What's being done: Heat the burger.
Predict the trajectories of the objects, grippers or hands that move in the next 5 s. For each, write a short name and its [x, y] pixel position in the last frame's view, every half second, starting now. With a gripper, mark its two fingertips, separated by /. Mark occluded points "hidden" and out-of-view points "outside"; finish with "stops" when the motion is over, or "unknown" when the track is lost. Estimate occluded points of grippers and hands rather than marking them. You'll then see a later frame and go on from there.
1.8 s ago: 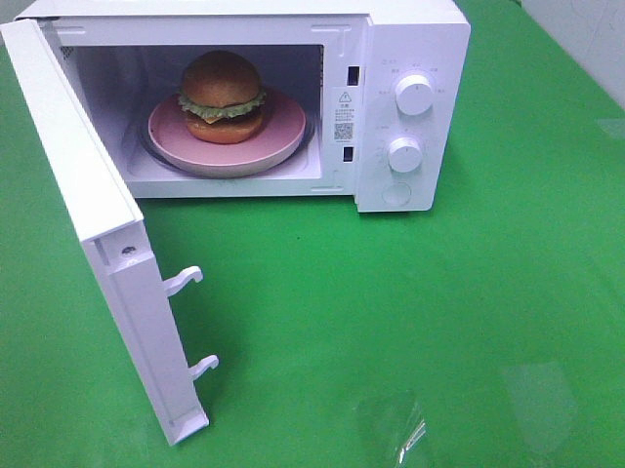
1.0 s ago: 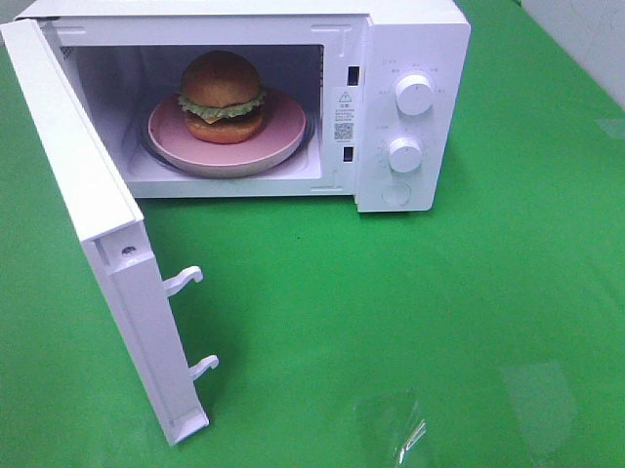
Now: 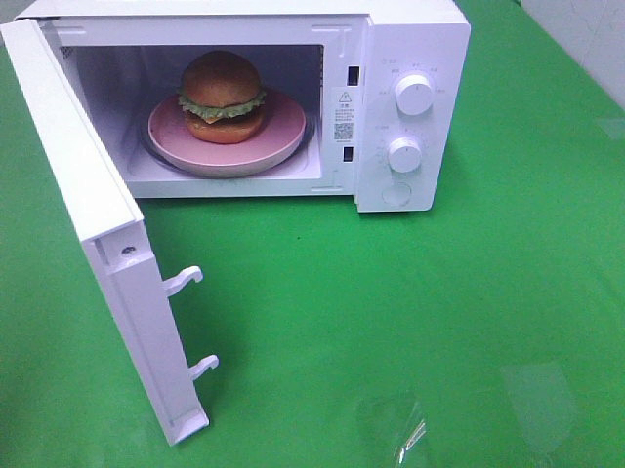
white microwave door: [98, 218] [98, 218] [98, 218] [98, 218] [98, 218] [106, 215] [148, 191] [189, 158] [194, 144] [200, 130] [202, 124]
left gripper: outside outside outside outside outside [50, 183]/[56, 186] [116, 179]/[123, 183] [182, 145]/[191, 148] [226, 131]/[235, 133] [271, 116]/[280, 118] [302, 122]/[311, 124]

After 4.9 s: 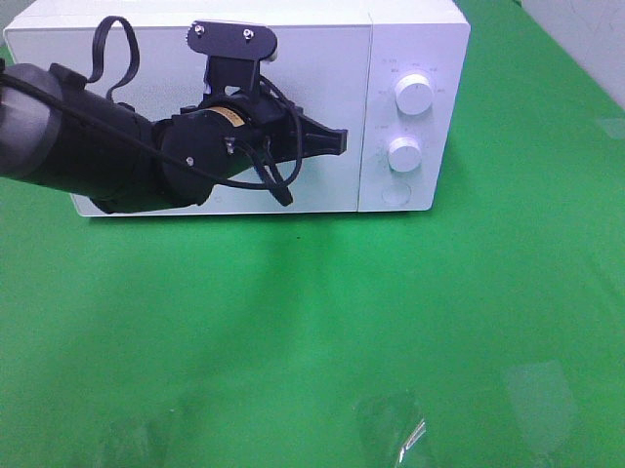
left gripper: [291, 111]/[300, 113] [346, 166]/[357, 169] [382, 219]/[395, 224] [316, 255]/[328, 263] [131, 239]/[140, 240] outside outside outside outside outside outside

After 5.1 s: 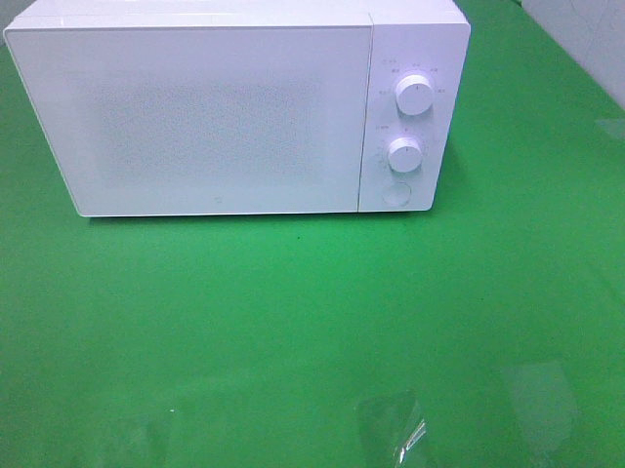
right gripper: outside outside outside outside outside outside [583, 72]/[593, 56] [577, 92]/[589, 77] [509, 126]/[557, 125] [438, 158]/[518, 165] [392, 164]/[474, 165]

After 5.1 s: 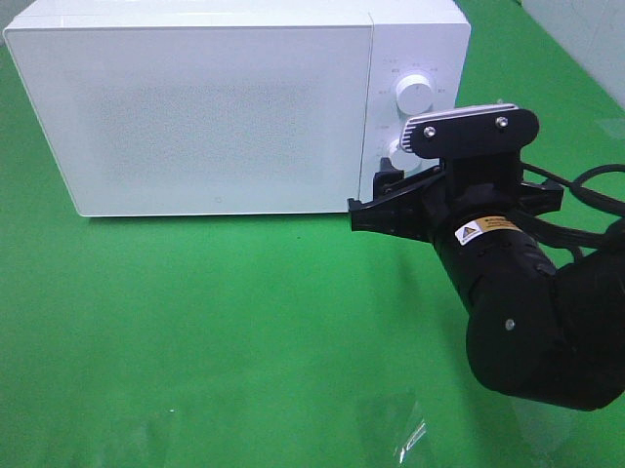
right gripper: [385, 164]/[467, 165] [400, 137]/[472, 142] [375, 151]/[444, 152] [365, 146]/[433, 148] [366, 146]/[433, 148] [372, 152]/[428, 152] [384, 150]/[420, 156] [391, 144]/[418, 163] [400, 139]/[409, 169] [404, 138]/[403, 171] [400, 137]/[398, 175]

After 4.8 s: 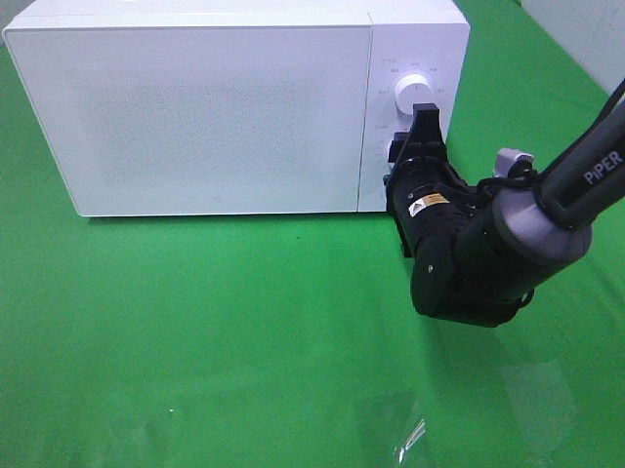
right gripper: [404, 137]/[402, 171] [393, 137]/[393, 182] [380, 143]/[387, 188] [367, 172]/[381, 199] [392, 223]/[408, 216] [453, 291]/[473, 261] outside outside outside outside outside

